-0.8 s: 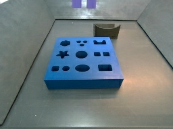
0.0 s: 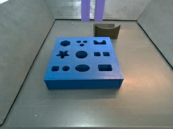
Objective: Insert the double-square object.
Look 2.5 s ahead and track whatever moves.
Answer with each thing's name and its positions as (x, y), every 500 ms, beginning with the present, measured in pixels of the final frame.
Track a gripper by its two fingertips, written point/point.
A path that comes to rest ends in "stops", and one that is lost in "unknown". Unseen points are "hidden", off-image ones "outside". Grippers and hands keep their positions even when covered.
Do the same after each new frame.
purple double-square peg: (93, 6) (98, 19) (100, 28) (104, 36) (105, 40) (105, 44)
gripper: outside (105, 18)/(91, 18) (107, 27)/(94, 26) (110, 39)/(99, 38) (110, 40)/(99, 39) (110, 43)/(99, 42)

